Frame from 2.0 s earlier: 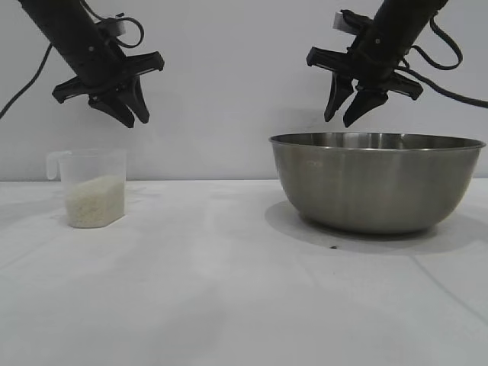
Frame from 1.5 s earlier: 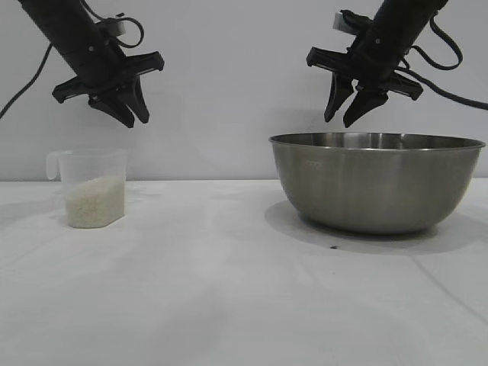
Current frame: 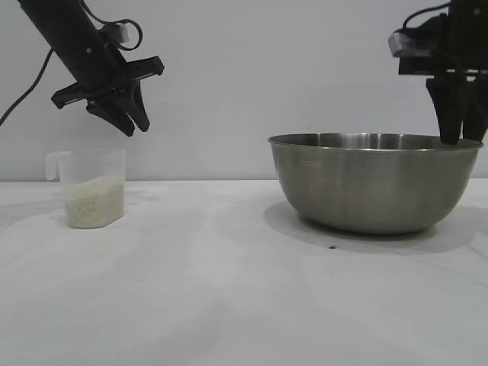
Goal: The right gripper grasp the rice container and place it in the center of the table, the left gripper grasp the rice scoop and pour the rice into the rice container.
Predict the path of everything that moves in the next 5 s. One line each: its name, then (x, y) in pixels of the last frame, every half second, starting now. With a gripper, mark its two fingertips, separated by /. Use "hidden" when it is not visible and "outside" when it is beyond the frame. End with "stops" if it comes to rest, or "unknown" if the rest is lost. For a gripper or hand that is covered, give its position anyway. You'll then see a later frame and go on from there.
stainless steel bowl: (377, 181) (339, 188) (278, 197) stops
left gripper: (130, 136)/(145, 131) (130, 139)/(146, 133) (130, 126)/(146, 120) (127, 88)/(142, 82) (108, 71)/(124, 68) (77, 85)/(95, 85) (52, 116)/(73, 116) (43, 118)/(64, 118) (34, 116)/(56, 117) (31, 110)/(53, 112) (33, 106)/(55, 106)
right gripper: (450, 144)/(474, 145) (419, 165)/(430, 165) (364, 173)/(374, 173) (345, 85)/(379, 85) (389, 47)/(426, 47) outside outside outside outside outside outside

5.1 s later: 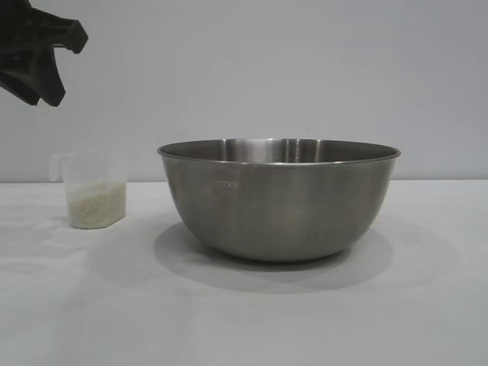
clear plastic measuring cup: (91, 188) (91, 188) (91, 188) (93, 188) (100, 188) (119, 188) (139, 188) (151, 189) (162, 190) (153, 169) (145, 148)
left gripper: (34, 104)/(56, 105) outside (44, 181)/(53, 183) (53, 178)/(63, 180) (70, 172)/(81, 174) (89, 167)/(99, 168) (106, 164)/(115, 165) (123, 163)/(132, 164) (136, 164)/(143, 165) (129, 140)/(137, 141) (123, 115)/(131, 117)

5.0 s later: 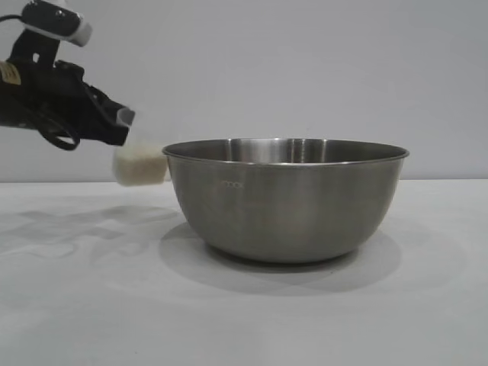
clear plastic measuring cup: (145, 148) (153, 104) (190, 80) (217, 82) (221, 89) (223, 91) (217, 80) (188, 68) (103, 91) (64, 156) (61, 197)
left gripper: (123, 115)/(131, 117) (139, 63)/(145, 69) (183, 29)/(184, 39) (217, 28)/(213, 39) (232, 35)/(225, 46) (238, 36)/(230, 47) (222, 26)/(217, 36) (176, 20)/(178, 27) (75, 64)/(83, 66) (28, 126)/(36, 128) (17, 163)/(27, 165)

